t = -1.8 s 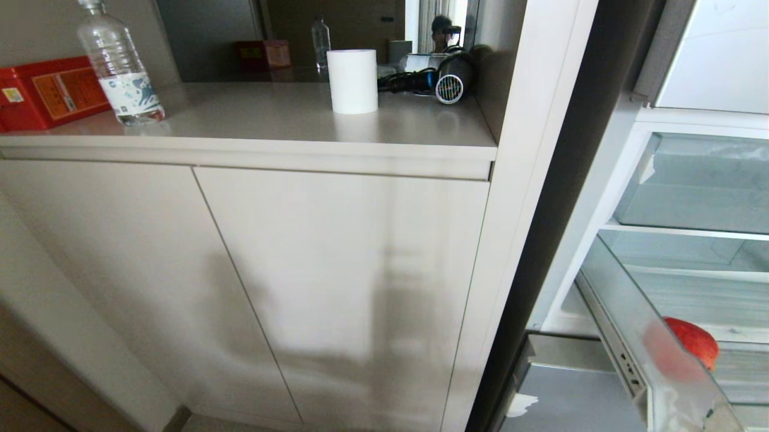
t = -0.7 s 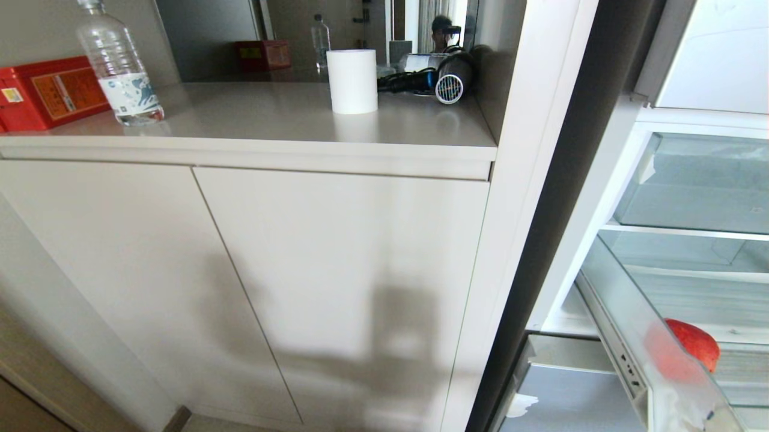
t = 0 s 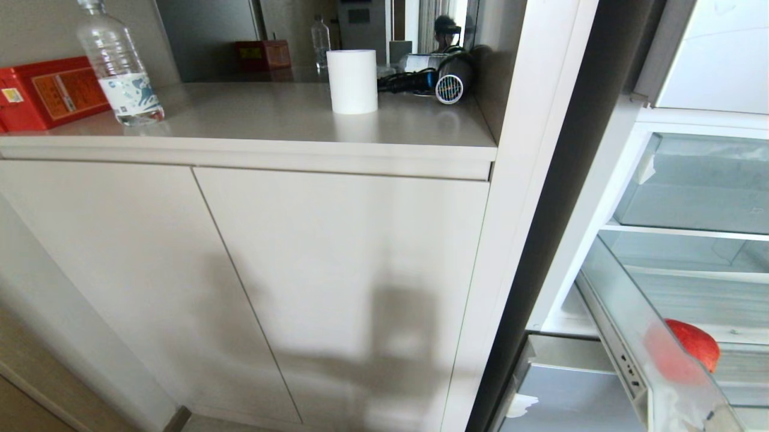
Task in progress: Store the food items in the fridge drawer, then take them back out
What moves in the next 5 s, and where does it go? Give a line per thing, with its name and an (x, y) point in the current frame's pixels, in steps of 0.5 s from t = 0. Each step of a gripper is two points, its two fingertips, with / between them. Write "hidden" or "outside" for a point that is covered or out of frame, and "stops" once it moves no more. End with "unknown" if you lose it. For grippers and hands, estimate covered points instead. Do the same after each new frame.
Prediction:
bumpy orange fruit: hidden hidden hidden hidden (699, 319) (553, 276) (496, 266) (494, 272) (489, 288) (486, 303) (483, 316)

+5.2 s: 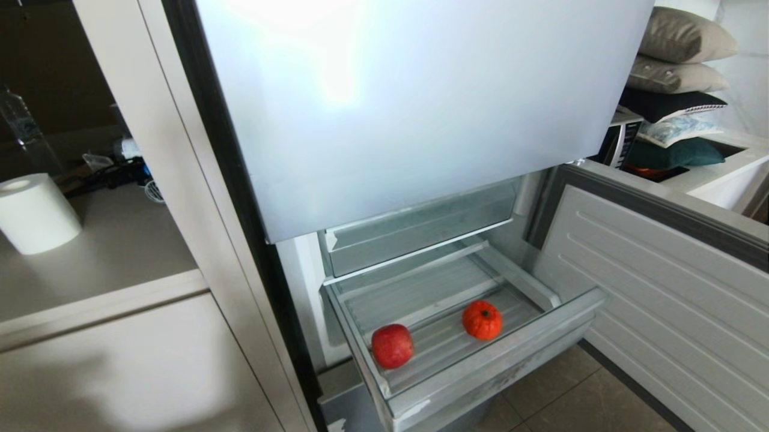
bumpy orange fruit: (482, 320) (481, 328) (479, 329) (479, 329) (479, 329) (479, 329) (479, 329) (479, 329) (479, 331) (478, 334) (477, 337)

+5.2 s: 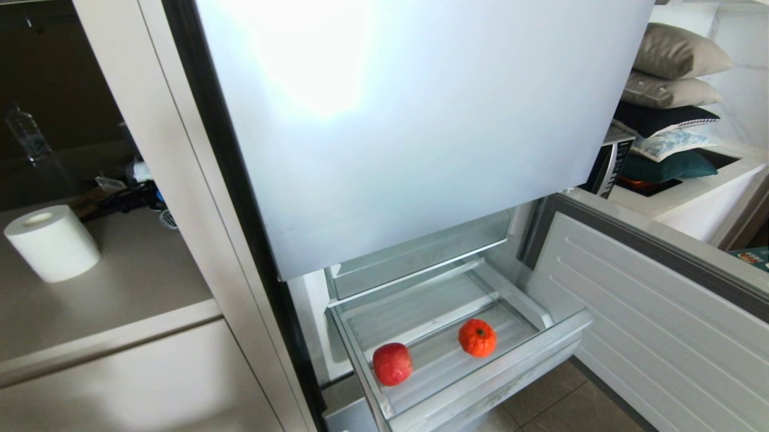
bumpy orange fruit: (477, 338) (477, 338) (476, 338) (521, 351) (582, 372) (631, 394) (660, 408) stops
right gripper: outside outside outside outside outside outside outside outside (745, 420)/(768, 427) (718, 405)/(749, 412) (694, 393)/(729, 400)

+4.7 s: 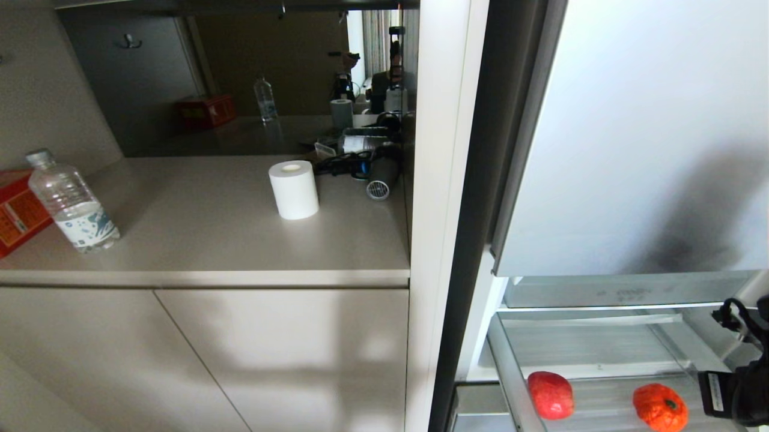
right gripper: (705, 398)/(740, 406) (688, 390)/(723, 398) (664, 377)/(705, 385) (644, 371)/(695, 378) (630, 370)/(688, 377) (625, 380)/(685, 386) (620, 385)/(681, 391) (618, 388)/(681, 394) (616, 391)/(680, 397) (618, 393)/(678, 400) (627, 394)/(676, 404)

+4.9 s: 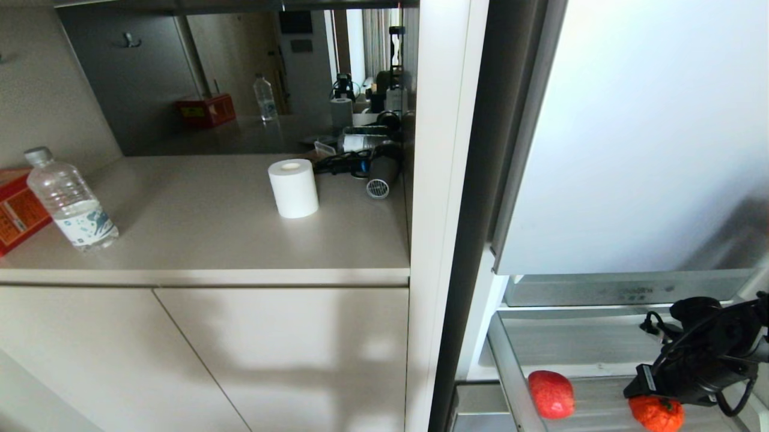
bumpy orange fruit: (656, 409) (670, 405) (688, 395) (710, 398) (734, 379) (766, 368) hidden hidden hidden hidden hidden
right gripper: (625, 395)/(674, 404) (638, 389)/(689, 399) (654, 376)/(705, 389) (675, 376)/(728, 392) (697, 354)/(753, 376) outside outside outside outside outside outside

